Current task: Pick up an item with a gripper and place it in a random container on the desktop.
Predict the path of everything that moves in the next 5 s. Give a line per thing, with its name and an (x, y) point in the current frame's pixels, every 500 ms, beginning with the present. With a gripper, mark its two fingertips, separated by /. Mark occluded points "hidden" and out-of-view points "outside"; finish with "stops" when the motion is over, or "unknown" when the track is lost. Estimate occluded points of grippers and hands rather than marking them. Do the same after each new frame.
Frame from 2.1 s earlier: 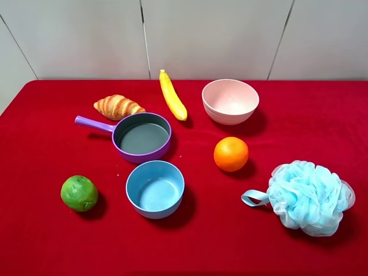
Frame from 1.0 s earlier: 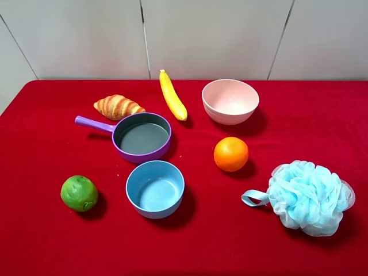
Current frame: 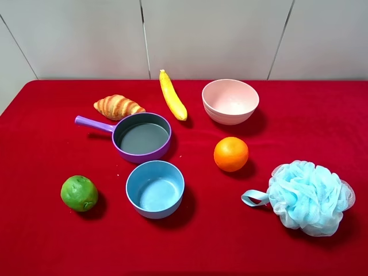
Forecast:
black gripper: outside outside outside (341, 114)/(361, 110) (302, 101)/(332, 95) (252, 111)/(284, 96) (237, 127)/(268, 111) (230, 142)/(260, 124) (226, 148)/(255, 129) (221, 151)/(249, 133) (218, 157)/(246, 142)

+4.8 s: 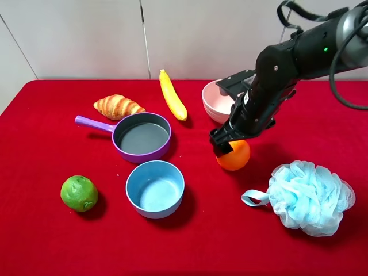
orange: (233, 154) (234, 153) (235, 153) (236, 153) (236, 150) (234, 131) (239, 99) (251, 68) (250, 72) (245, 85) (242, 94)
black gripper: (217, 155)/(246, 140) (218, 163)/(246, 147) (219, 164)/(245, 148) (220, 164)/(244, 148) (219, 160)/(244, 145) (217, 142)/(243, 126) (221, 111)/(249, 94) (233, 79)/(261, 63) (233, 82)/(260, 67) (230, 94)/(255, 80) (227, 102)/(251, 89)

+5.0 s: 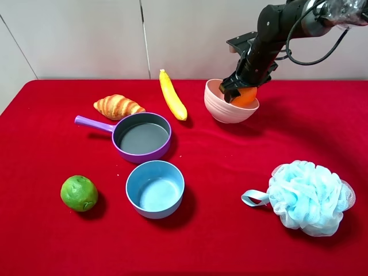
orange: (242, 94) (241, 96) (235, 95) (226, 92) (218, 93) (219, 96) (218, 99) (217, 102) (216, 106) stops
pink bowl: (231, 101) (229, 102) (225, 103) (222, 106) stops
black gripper: (227, 102)/(251, 89) (226, 103)/(250, 91) (220, 103)/(244, 90) (211, 100)/(236, 87) (202, 102)/(228, 88) (203, 105)/(229, 91) (203, 106)/(230, 93) (203, 107)/(231, 94) (202, 107)/(232, 95) (207, 100)/(241, 87) (217, 88)/(254, 74)

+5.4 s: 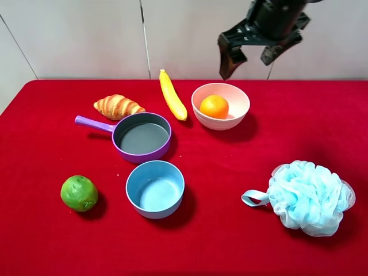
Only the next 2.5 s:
black gripper: (224, 78)/(265, 63) (264, 105)/(311, 85) (307, 135)/(351, 117) (347, 163)/(367, 158) outside outside

